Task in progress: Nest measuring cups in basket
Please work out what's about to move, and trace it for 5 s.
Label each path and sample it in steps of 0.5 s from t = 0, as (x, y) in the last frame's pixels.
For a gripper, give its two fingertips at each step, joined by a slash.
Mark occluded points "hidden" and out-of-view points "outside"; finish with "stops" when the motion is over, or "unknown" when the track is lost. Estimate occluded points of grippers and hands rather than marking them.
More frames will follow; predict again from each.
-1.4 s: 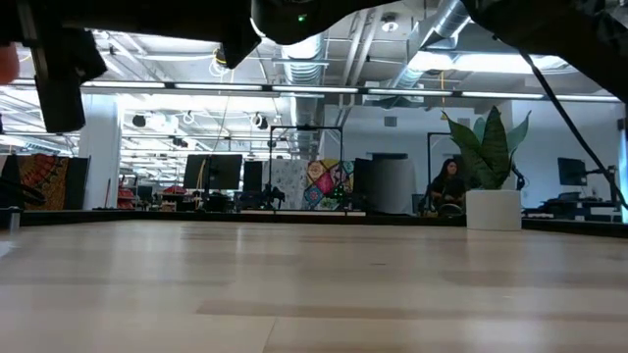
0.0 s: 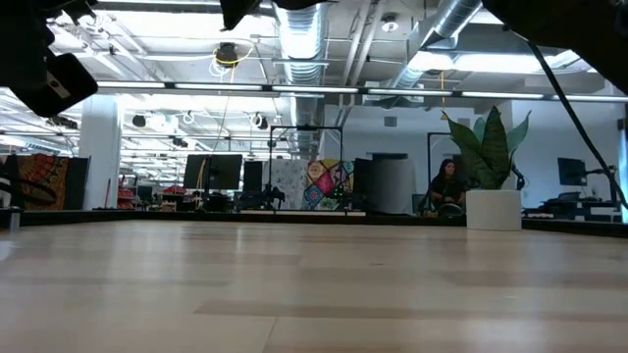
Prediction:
colorful nested measuring cups: hidden hidden hidden hidden hidden hidden hidden (10, 33) (15, 78) (6, 116) (6, 114)
dark gray plastic basket: hidden hidden hidden hidden hidden (7, 181) (7, 181) (7, 181) (8, 183) (11, 190) (18, 197)
robot's left gripper: outside outside outside outside outside outside (10, 124)/(6, 122) (88, 99)/(87, 98) (127, 47)/(127, 46) stops

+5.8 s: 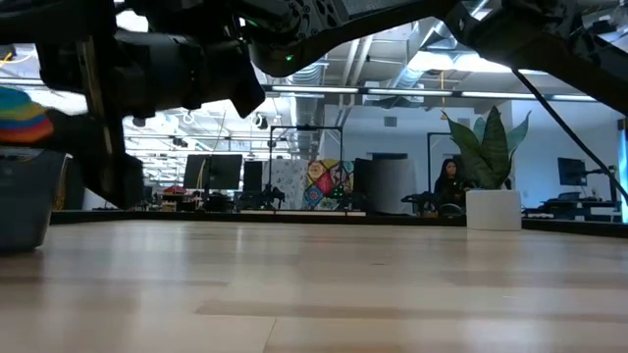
colorful nested measuring cups: (17, 118) (14, 102) (20, 129) (20, 133) (49, 144) (71, 152) stops
dark gray plastic basket: (25, 200) (27, 200) (27, 201) (28, 201) (48, 203) (63, 204) stops
robot's left gripper: (126, 50)/(126, 48) (126, 49)/(125, 48) (123, 50)/(123, 48) (119, 51)/(118, 49) (120, 22)/(120, 20) (132, 8)/(131, 6) outside (232, 17)/(232, 17) (219, 64)/(219, 64) (201, 81)/(201, 81) (181, 89)/(181, 89)
robot's right gripper: outside outside outside/(32, 162) outside/(36, 170) (73, 75)/(113, 141) (160, 9)/(190, 57) outside outside outside/(435, 0) (450, 46)/(450, 47) (465, 55)/(465, 55)

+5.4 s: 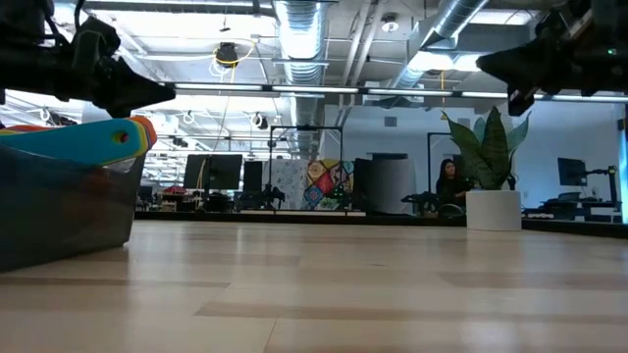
robot's left gripper: (174, 93)/(174, 93) (171, 93)/(171, 93) (171, 105)/(171, 105) stops
robot's right gripper: (474, 62)/(474, 62) (488, 74)/(488, 74) (488, 81)/(486, 83) (490, 97)/(486, 101) stops

